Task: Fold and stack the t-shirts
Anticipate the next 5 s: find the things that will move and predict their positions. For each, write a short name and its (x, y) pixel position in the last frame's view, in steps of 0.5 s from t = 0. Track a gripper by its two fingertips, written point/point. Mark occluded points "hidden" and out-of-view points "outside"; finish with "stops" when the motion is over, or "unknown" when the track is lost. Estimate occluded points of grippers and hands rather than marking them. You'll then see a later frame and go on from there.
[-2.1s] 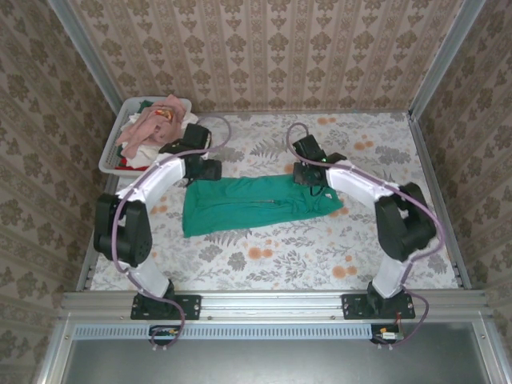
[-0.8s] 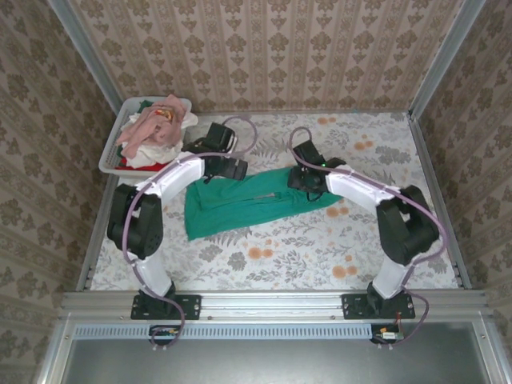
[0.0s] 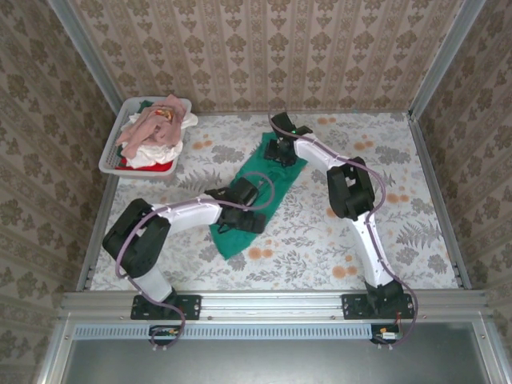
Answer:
green t-shirt: (257, 193) (259, 196) (261, 191) (263, 187) (265, 182) (265, 184) (264, 186) (264, 188) (267, 190) (269, 206) (269, 207)
robot's left gripper: (232, 221)/(258, 227) (236, 208)/(263, 210) (212, 234)/(238, 235) (242, 238)/(268, 242) (269, 235)/(293, 241) (219, 228)/(241, 227) (216, 232)/(236, 231) (219, 236)/(234, 235) (245, 250)/(250, 250) (226, 249)/(242, 249) (216, 234)/(237, 233)
robot's right gripper: (269, 158)/(282, 161) (282, 144)/(297, 148) (266, 192)/(280, 194) (260, 168)/(274, 170) (277, 162)/(293, 164) (285, 224)/(296, 224) (279, 240)/(290, 239) (273, 238)/(285, 236) (276, 197)/(288, 196) (275, 221)/(288, 219) (278, 197)/(294, 196)

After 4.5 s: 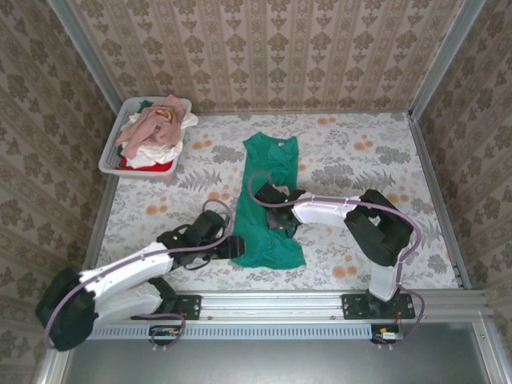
robot's left gripper: (226, 249)/(242, 248) (216, 233)/(237, 232) (224, 227)/(242, 227) (225, 242)/(240, 242) (224, 244)/(239, 243) (225, 244)/(239, 243) (225, 245)/(239, 244) (225, 245)/(239, 244) (225, 245)/(239, 244) (225, 245)/(239, 244) (224, 250)/(238, 248)
robot's right gripper: (275, 221)/(288, 219) (278, 195)/(293, 195) (268, 146)/(282, 146) (277, 154)/(283, 154) (278, 147)/(279, 147) (280, 138)/(283, 139) (293, 143)/(301, 145) (279, 137)/(291, 139) (292, 143)/(296, 143) (299, 147)/(311, 148) (279, 150)/(287, 150)

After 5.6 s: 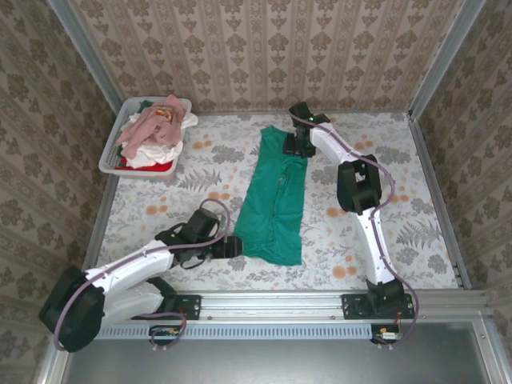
robot's left gripper: (218, 250)/(239, 249) (219, 231)/(243, 236) (227, 242)/(239, 243) (243, 260)/(247, 261) (223, 252)/(246, 254) (231, 251)/(239, 252) (247, 258)/(248, 259) (227, 256)/(244, 258) (228, 256)/(242, 258) (228, 255)/(242, 256) (230, 255)/(245, 254)
robot's right gripper: (288, 153)/(301, 155) (285, 210)/(304, 205) (285, 253)/(301, 250) (294, 256)/(298, 255) (303, 253)/(313, 252) (305, 265)/(316, 264) (302, 264)/(304, 264) (300, 262)/(302, 262) stops

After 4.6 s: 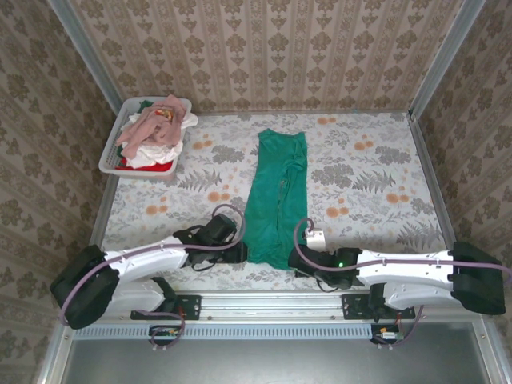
green t-shirt: (278, 202) (278, 202) (283, 198) (283, 197) (283, 198) (283, 191) (283, 183) (283, 177) stops
robot's left gripper: (229, 255)/(244, 255) (231, 255)/(244, 254) (256, 247)/(261, 246) (255, 243)/(263, 242) (251, 243)/(264, 243) (254, 244)/(254, 244) (255, 214)/(255, 214) (261, 191)/(261, 191) (259, 178)/(259, 178) (259, 178)/(262, 178) (245, 167)/(252, 165)
robot's right gripper: (301, 260)/(302, 260) (302, 259)/(303, 259) (302, 259)/(303, 259) (304, 257)/(305, 257) (304, 256)/(305, 256) (306, 254)/(306, 254) (312, 221)/(312, 221) (309, 198)/(309, 198) (311, 183)/(311, 183) (309, 179)/(310, 179) (308, 170)/(316, 171)

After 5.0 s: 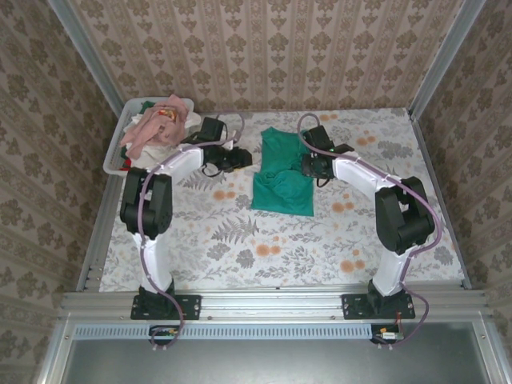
robot's left gripper: (245, 167)/(252, 165) (262, 168)/(272, 176) (262, 175)/(268, 181) (263, 162)/(268, 165) (237, 163)/(257, 167) (258, 167)/(269, 186) (263, 166)/(267, 176) (252, 143)/(261, 152) (248, 186)/(263, 190) (249, 201)/(264, 203) (257, 204)/(262, 204)
robot's right gripper: (308, 170)/(316, 171) (313, 196)/(321, 197) (312, 197)/(320, 199) (311, 197)/(319, 199) (302, 192)/(310, 193) (303, 177)/(311, 178) (312, 178)/(319, 179) (311, 182)/(318, 184) (310, 181)/(314, 182) (308, 197)/(319, 199) (306, 214)/(313, 215)

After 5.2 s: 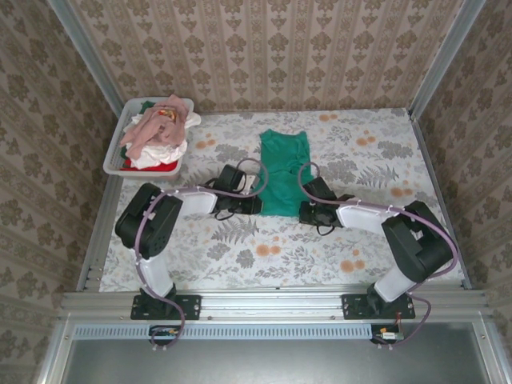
green t-shirt: (284, 174) (277, 205) (276, 212) (277, 213) (277, 213) (277, 213) (277, 213) (277, 213) (277, 212) (276, 208) (269, 198)
robot's left gripper: (258, 208)/(261, 209) (246, 248)/(250, 248) (235, 245)/(250, 246) (243, 259)/(259, 261) (243, 258)/(257, 260) (243, 258)/(254, 259) (244, 258)/(255, 259) (245, 257)/(257, 258) (251, 255)/(257, 256) (261, 245)/(261, 245) (238, 219)/(238, 219)
robot's right gripper: (303, 217)/(306, 217) (305, 252)/(307, 252) (310, 250)/(318, 251) (313, 254)/(324, 256) (309, 255)/(320, 256) (307, 254)/(319, 254) (306, 255)/(319, 256) (307, 256)/(319, 256) (310, 257)/(316, 257) (301, 241)/(302, 241) (287, 213)/(288, 213)

